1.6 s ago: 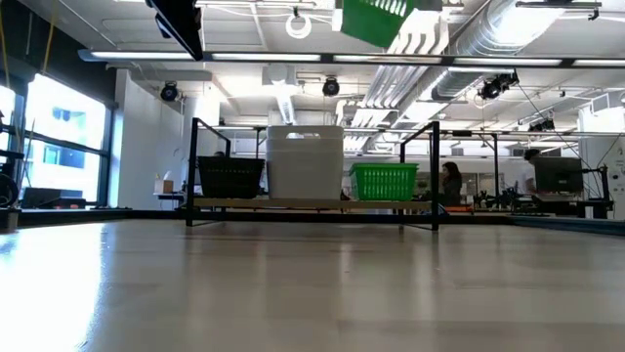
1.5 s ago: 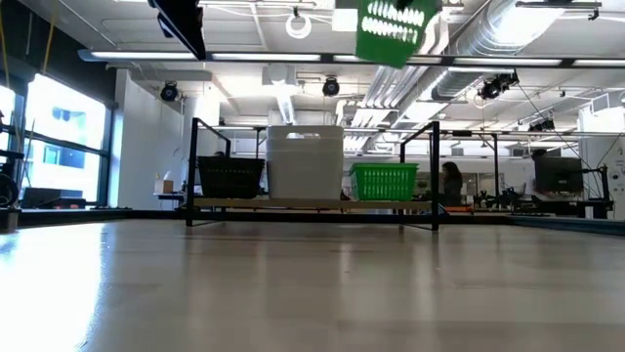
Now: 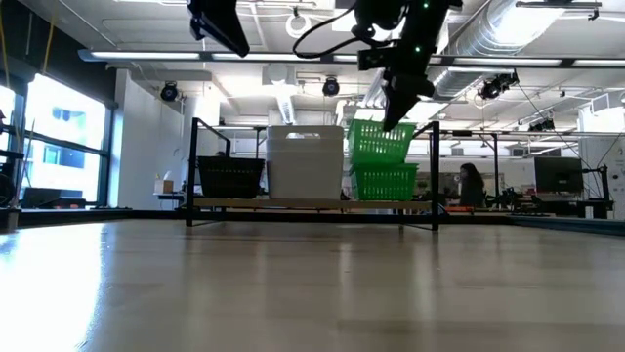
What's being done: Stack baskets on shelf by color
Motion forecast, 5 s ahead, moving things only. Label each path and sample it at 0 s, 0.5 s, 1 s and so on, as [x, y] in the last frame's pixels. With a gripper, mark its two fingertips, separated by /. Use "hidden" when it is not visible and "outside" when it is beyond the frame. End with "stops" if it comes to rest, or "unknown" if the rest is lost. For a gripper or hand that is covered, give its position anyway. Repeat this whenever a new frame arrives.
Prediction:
green plastic basket: [380, 144] [384, 149] [390, 160] [390, 176] stops
robot's right gripper: [381, 137]/[381, 137] [384, 142]/[384, 142] [390, 148]/[390, 148] [392, 148]/[390, 145] [345, 98]/[347, 98] [318, 112]/[322, 114] [332, 130]/[335, 130] [338, 132]/[341, 131] [322, 103]/[326, 104] [322, 120]/[323, 120] [334, 132]/[334, 132]

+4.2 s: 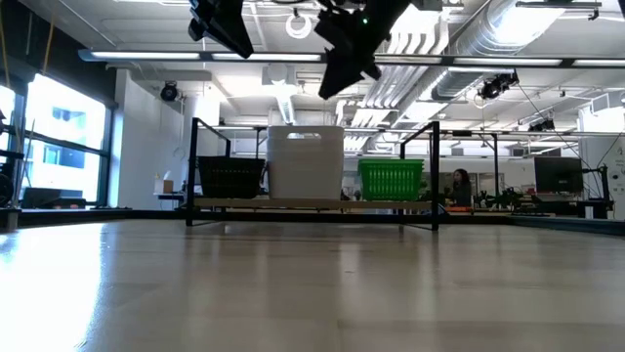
robot's left gripper: [247, 56]/[250, 54] [247, 56]/[250, 54] [247, 56]/[250, 54] [247, 56]/[250, 54] [247, 56]/[250, 54] [222, 88]/[224, 86] [196, 97]/[199, 97] [185, 123]/[191, 121] [192, 150]/[198, 148] [201, 168]/[208, 164] [197, 171]/[201, 169]
robot's right gripper: [318, 103]/[320, 103] [325, 127]/[326, 127] [338, 133]/[338, 133] [342, 135]/[342, 135] [340, 133]/[340, 133] [331, 105]/[331, 105] [335, 104]/[335, 104] stops

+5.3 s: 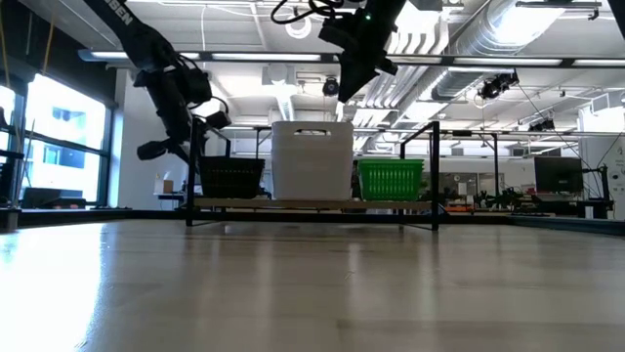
robot's left gripper: [202, 170]/[204, 169] [211, 165]/[212, 165] [219, 171]/[219, 171] [215, 162]/[215, 162] [206, 109]/[206, 109] [203, 57]/[203, 57] [203, 50]/[203, 50] [201, 54]/[201, 54] stops
robot's right gripper: [338, 107]/[338, 107] [338, 107]/[338, 107] [338, 107]/[338, 107] [337, 106]/[337, 106] [364, 117]/[364, 117] [377, 146]/[377, 146] [374, 166]/[374, 166] [364, 152]/[364, 152] [365, 160]/[365, 160] stops

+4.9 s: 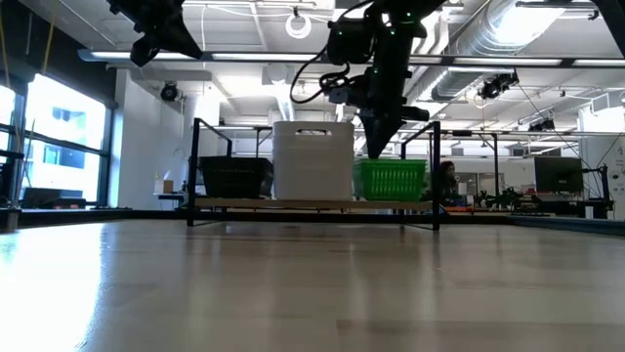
robot's left gripper: [200, 55]/[200, 55] [200, 55]/[200, 55] [189, 52]/[189, 52] [172, 51]/[172, 51] [158, 72]/[158, 72] [173, 91]/[173, 91] stops
robot's right gripper: [368, 163]/[368, 163] [367, 156]/[367, 156] [367, 117]/[367, 117] [364, 48]/[364, 48] [354, 36]/[354, 36] outside [447, 11]/[447, 11] [488, 20]/[488, 20] [502, 68]/[502, 68] [495, 86]/[495, 86] [495, 87]/[495, 87]

